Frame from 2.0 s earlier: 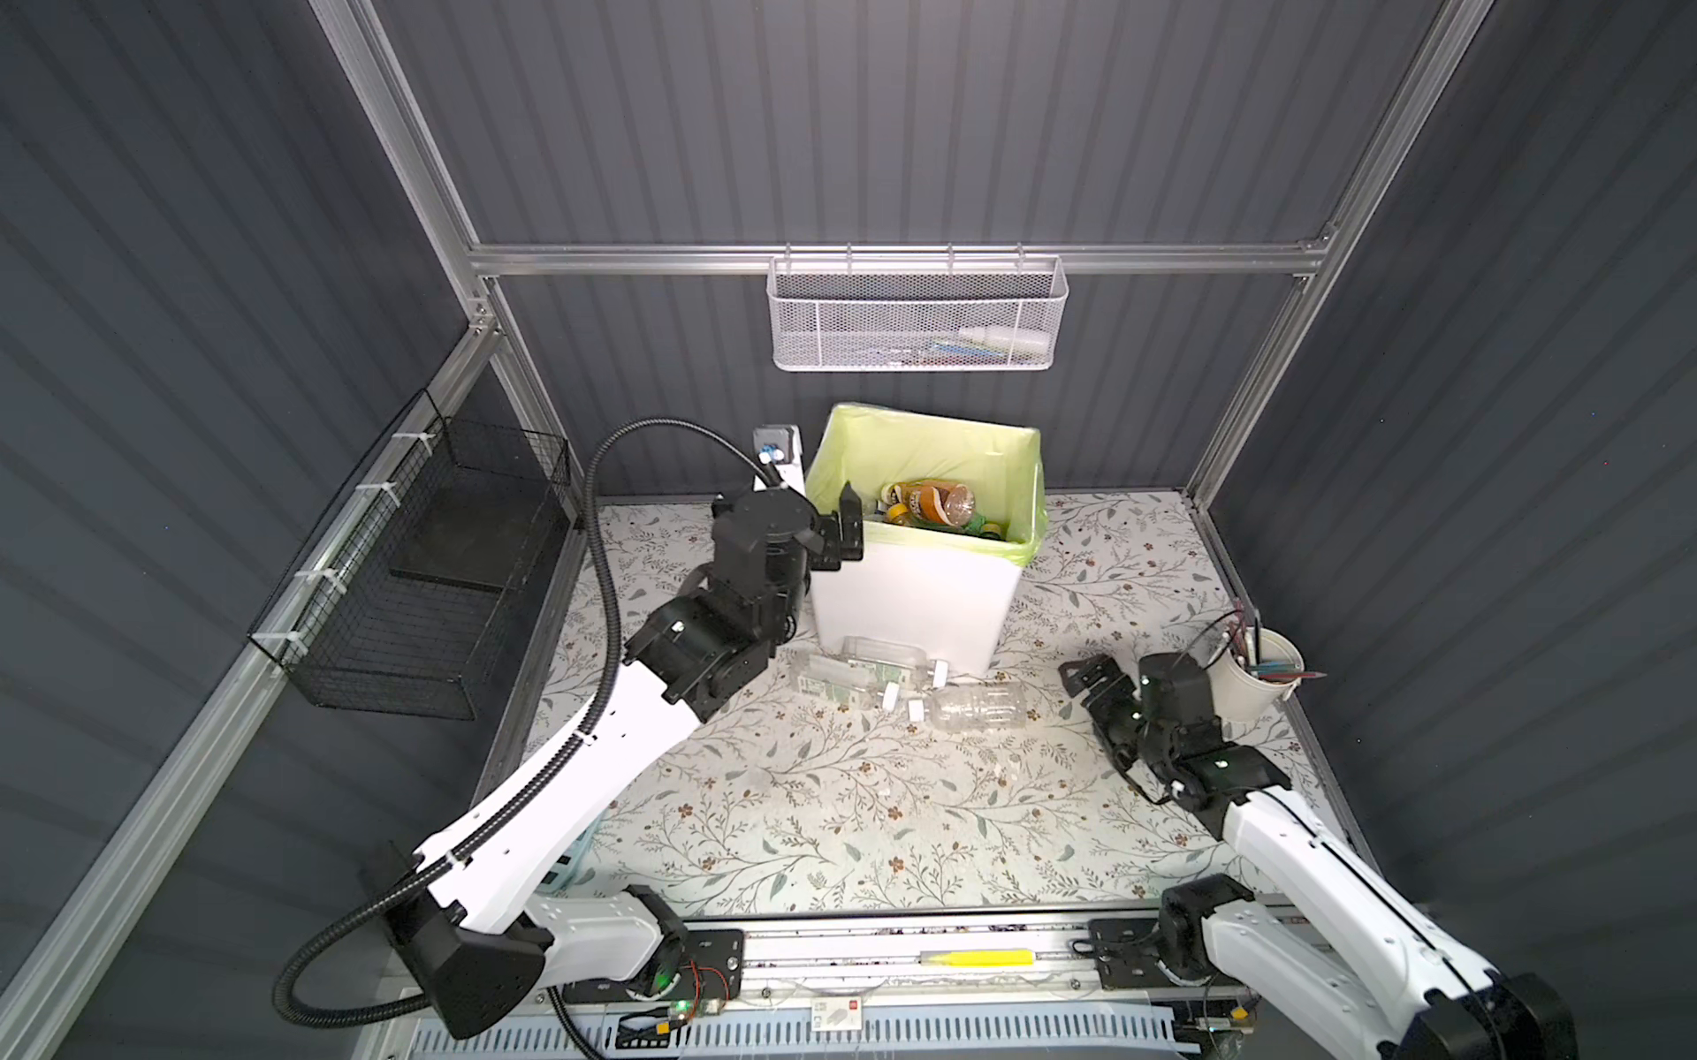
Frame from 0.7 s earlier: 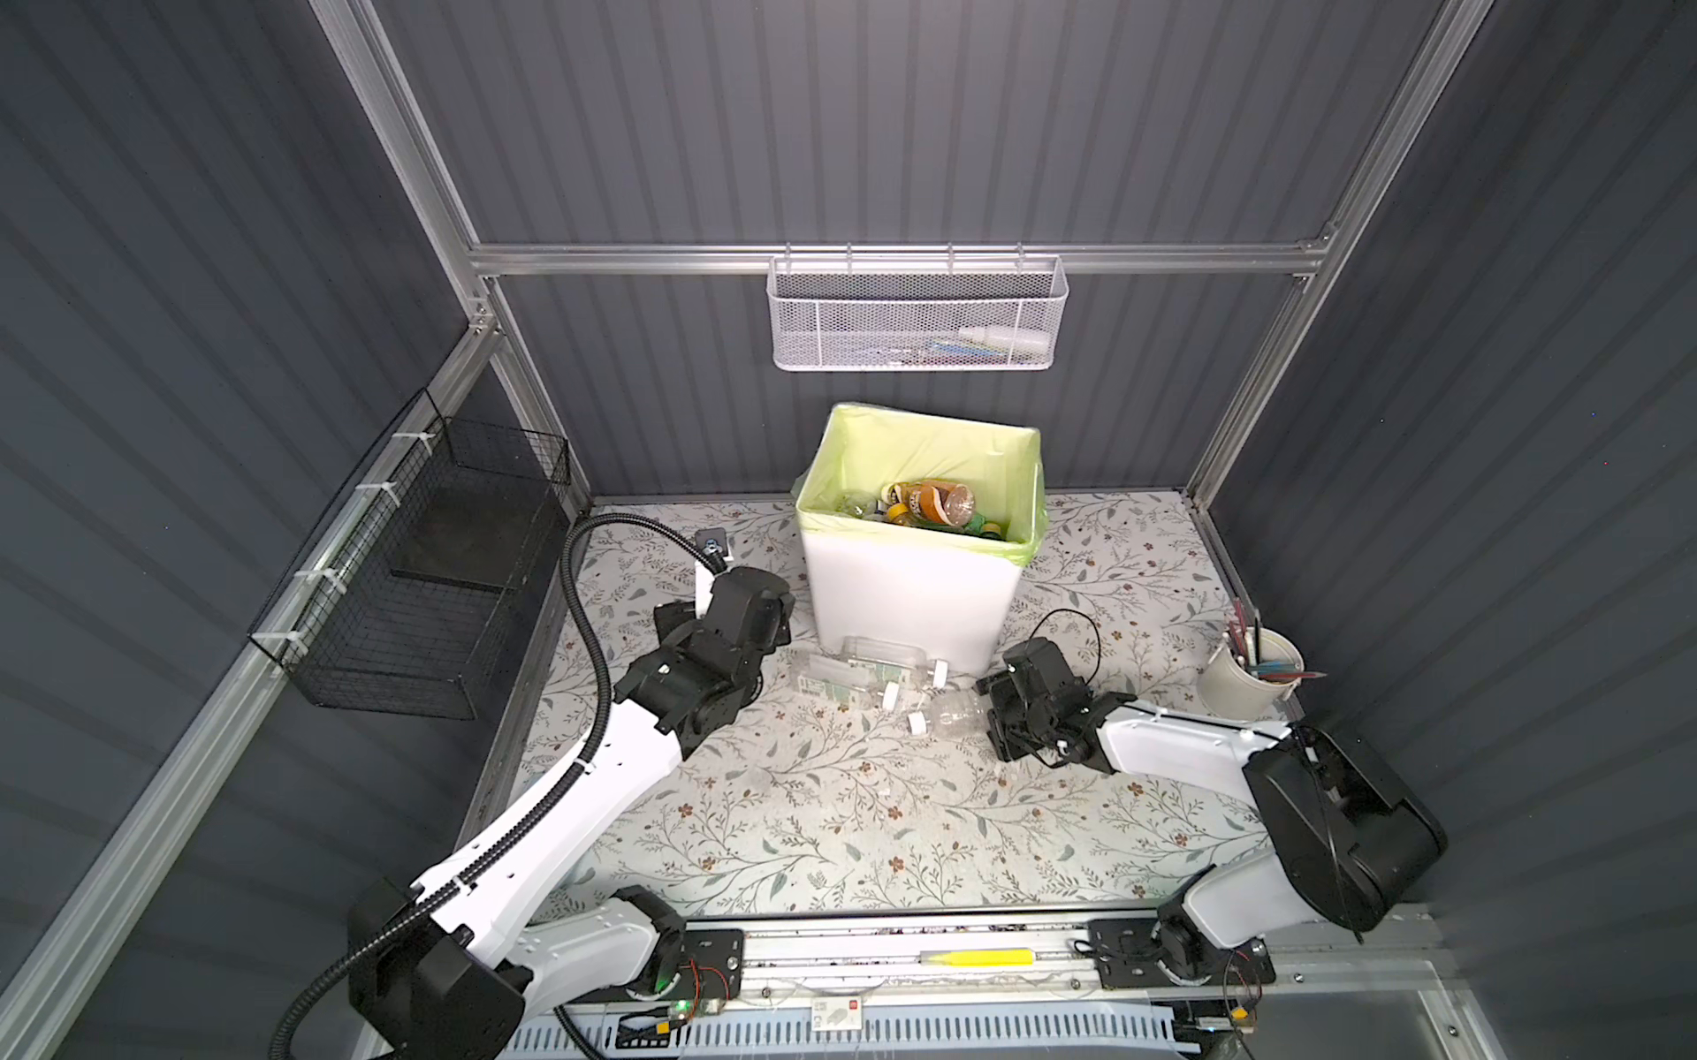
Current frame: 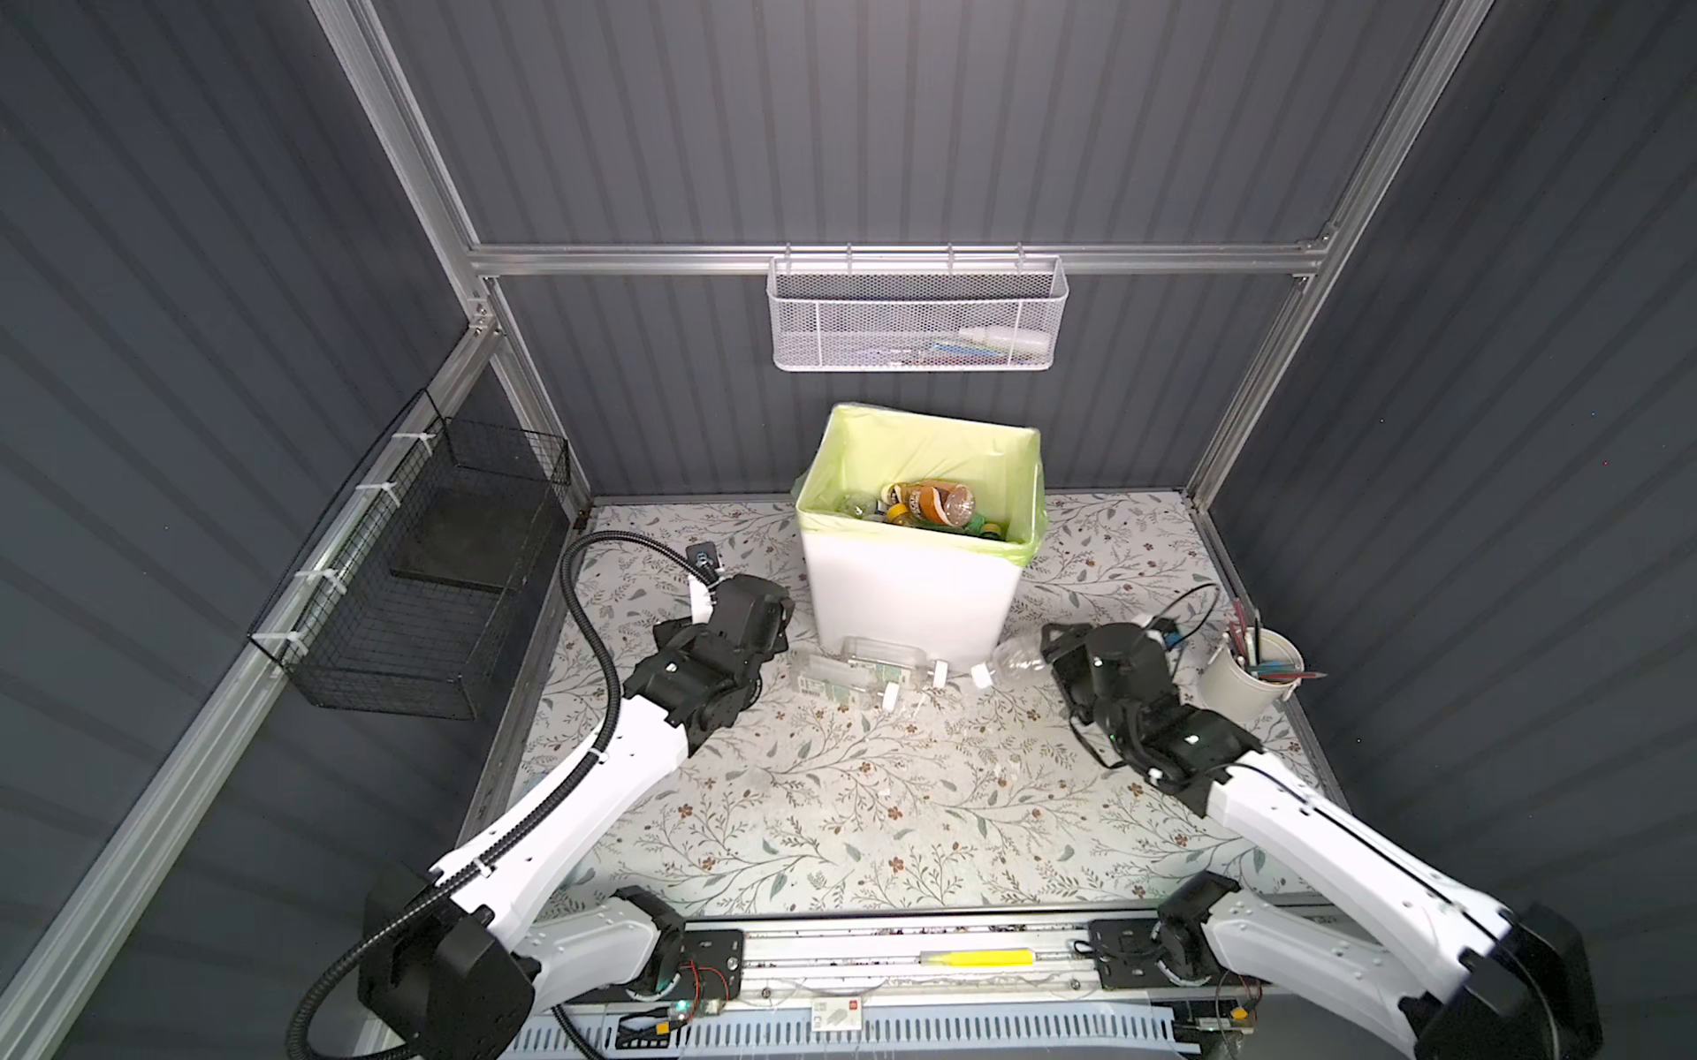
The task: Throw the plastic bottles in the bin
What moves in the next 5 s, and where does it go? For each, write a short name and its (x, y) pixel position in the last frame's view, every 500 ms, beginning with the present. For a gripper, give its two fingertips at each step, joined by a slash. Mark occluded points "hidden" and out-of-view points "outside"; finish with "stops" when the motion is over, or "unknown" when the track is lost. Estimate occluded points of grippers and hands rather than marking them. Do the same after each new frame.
clear plastic bottle: (1029, 660) (1352, 360) (939, 463) (867, 490) (867, 490) (867, 490) (867, 490) (867, 490) (867, 490) hidden hidden
clear bottle with green label: (846, 684) (846, 684) (846, 684) (846, 684) (846, 684) (842, 689) (826, 716) (805, 683) (707, 362) (933, 498) (930, 515)
robot's left gripper: (681, 625)/(754, 607) (703, 660)/(769, 636) (719, 667)/(781, 638) (745, 690)/(797, 649) (794, 709)/(835, 661) (806, 707)/(837, 659) (802, 714)/(818, 686) (768, 675)/(782, 655) (682, 342)/(712, 331) (888, 449)/(963, 461) (743, 497)/(825, 491)
robot's right gripper: (1049, 625)/(1063, 654) (1332, 340)/(1360, 362) (967, 424)/(1026, 435) (1157, 389)/(1228, 410) (1146, 573)/(1202, 612) (1159, 587)/(1211, 631) (1159, 592)/(1209, 637) (1159, 592)/(1208, 637) (1158, 586)/(1207, 631) (1152, 582)/(1198, 627) (1084, 611)/(1135, 635)

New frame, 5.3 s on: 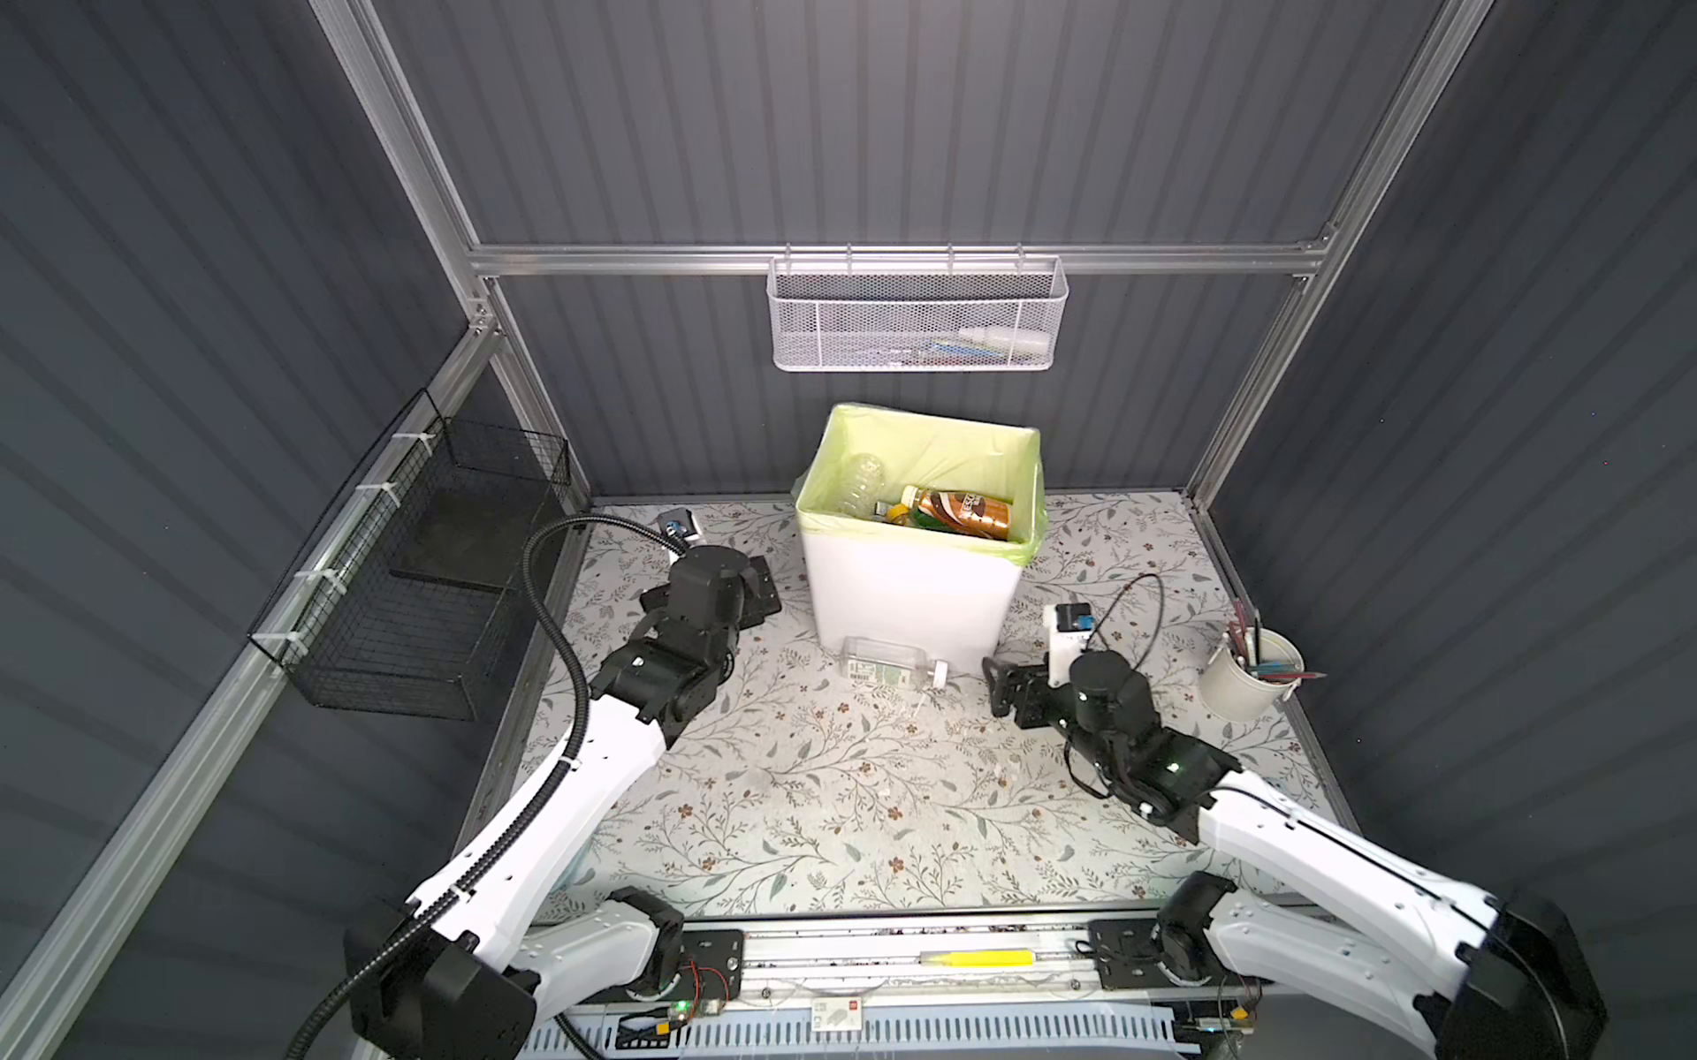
square clear bottle with green label: (894, 662) (895, 664) (895, 671) (893, 680) (888, 675) (892, 633) (936, 488) (946, 417) (905, 458) (880, 482) (880, 482)
robot's left gripper: (684, 586)/(757, 564) (684, 641)/(749, 613) (676, 655)/(741, 624) (678, 657)/(741, 627) (674, 664)/(737, 632) (673, 676)/(735, 643) (685, 681)/(745, 649) (688, 681)/(748, 649) (683, 681)/(744, 649) (661, 669)/(726, 642) (639, 659)/(706, 636)
robot's right gripper: (986, 658)/(1043, 653) (881, 650)/(932, 615) (862, 676)/(900, 632) (862, 693)/(887, 660) (872, 702)/(884, 686) (868, 638)/(883, 618) (985, 390)/(1018, 364) (919, 459)/(978, 423) (1054, 403)/(1147, 372) (1107, 628)/(1177, 630) (1111, 628)/(1177, 635)

